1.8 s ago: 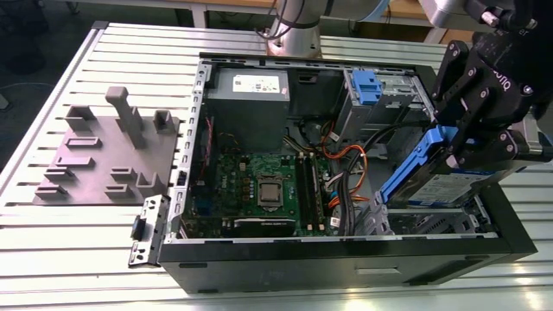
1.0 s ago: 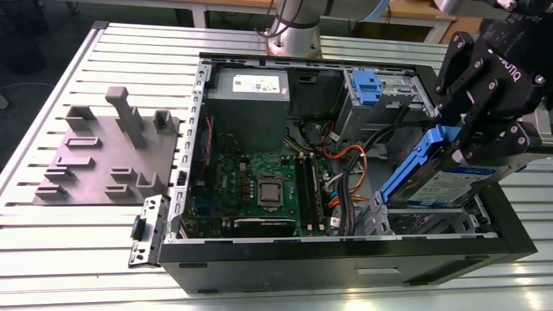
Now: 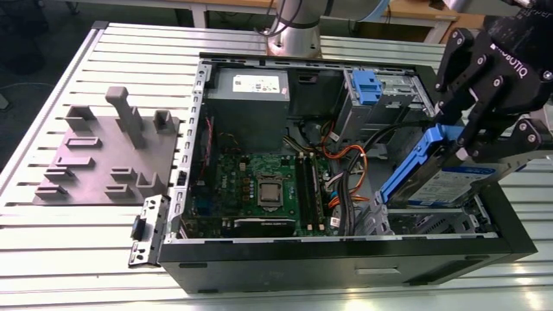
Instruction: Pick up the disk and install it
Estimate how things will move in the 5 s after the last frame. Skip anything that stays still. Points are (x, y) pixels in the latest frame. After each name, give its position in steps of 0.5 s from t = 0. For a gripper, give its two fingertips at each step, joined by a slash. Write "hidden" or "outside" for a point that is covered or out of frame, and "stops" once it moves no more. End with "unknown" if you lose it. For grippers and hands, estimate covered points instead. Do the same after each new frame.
gripper: (432, 136)/(445, 162) (431, 137)/(445, 164) (431, 138)/(444, 164) (431, 138)/(444, 165) (430, 135)/(446, 167) (430, 133)/(447, 170) (434, 136)/(452, 173) (441, 140)/(459, 176) stops

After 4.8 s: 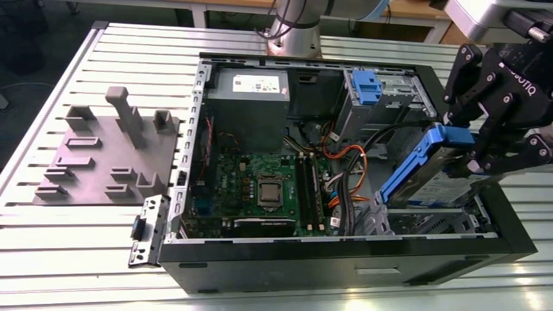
hard drive in blue caddy: (453, 168) (453, 169) (452, 168) (452, 169) (442, 180) (418, 206) (413, 212) stops
gripper: (442, 146)/(455, 172) (441, 141)/(459, 176) (442, 147)/(455, 172) (443, 149)/(453, 170) (443, 149)/(453, 170) (442, 146)/(455, 172) (437, 150)/(450, 176) (431, 158)/(441, 178) (430, 170)/(432, 176) (427, 176)/(427, 177) (426, 177)/(426, 177)

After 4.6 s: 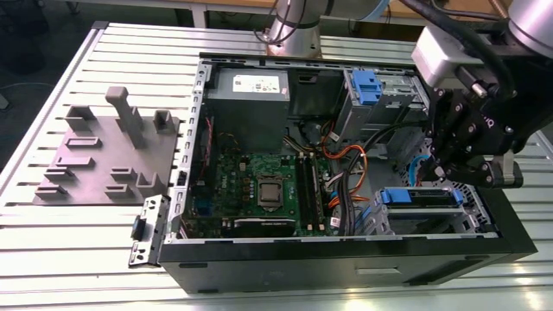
gripper: (426, 177)/(427, 177) (426, 177)/(426, 177) (426, 177)/(426, 177) (426, 177)/(426, 177) (423, 180)/(424, 180) (423, 180)/(423, 181) (423, 180)/(423, 181) (423, 180)/(423, 181) (419, 184)/(420, 184) (415, 190)/(415, 190) (413, 191)/(413, 191)

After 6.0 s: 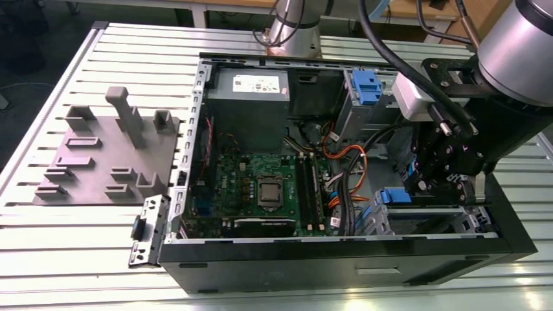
gripper: (412, 188)/(412, 189) (412, 188)/(412, 189) (413, 188)/(413, 189) (424, 188)/(425, 189) (427, 187)/(427, 187) (430, 184)/(430, 185) (430, 184)/(431, 185) stops

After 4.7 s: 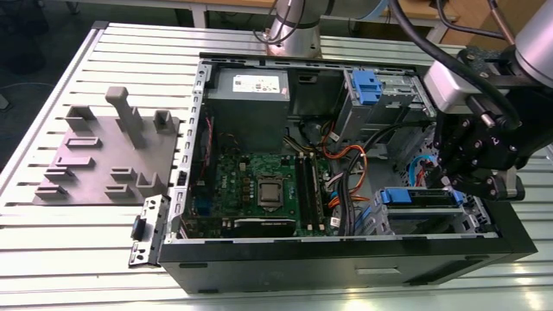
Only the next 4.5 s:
gripper: (434, 184)/(434, 185) (435, 184)/(435, 185) (436, 184)/(436, 185) (436, 184)/(437, 185) (442, 184)/(442, 185) (454, 183)/(454, 184) (461, 180)/(461, 181) (459, 173)/(459, 173) (455, 166)/(456, 167) (455, 166)/(455, 166)

